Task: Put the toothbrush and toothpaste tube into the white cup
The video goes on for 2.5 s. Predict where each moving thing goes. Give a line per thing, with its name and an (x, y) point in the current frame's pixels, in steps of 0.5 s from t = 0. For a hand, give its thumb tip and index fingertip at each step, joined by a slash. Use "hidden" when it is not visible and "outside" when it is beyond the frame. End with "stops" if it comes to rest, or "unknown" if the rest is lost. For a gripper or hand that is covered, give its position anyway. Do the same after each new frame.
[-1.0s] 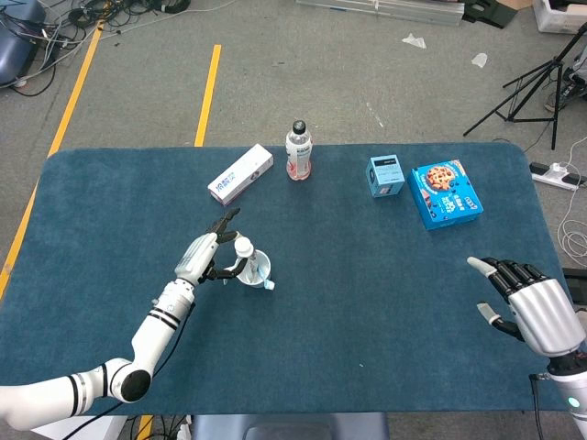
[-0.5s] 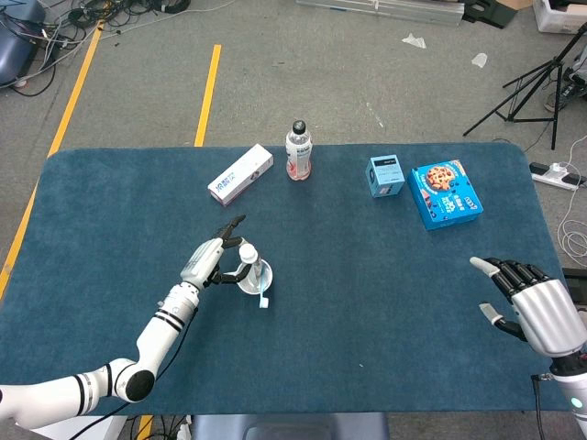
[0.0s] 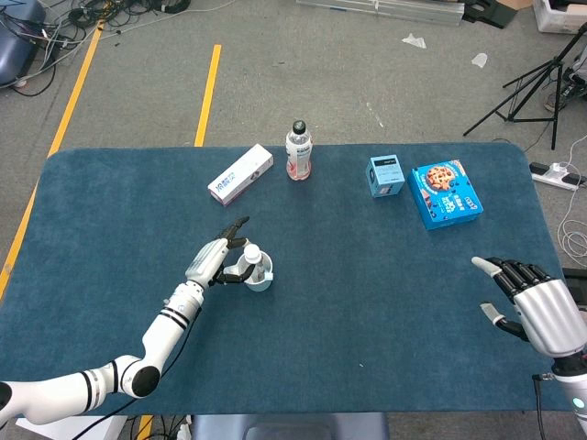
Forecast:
left robot hand: (253, 266)/(249, 242) (250, 264)/(248, 240) (243, 259)/(253, 239) (212, 257)/(222, 231) (157, 265)/(166, 236) (116, 277)/(126, 247)

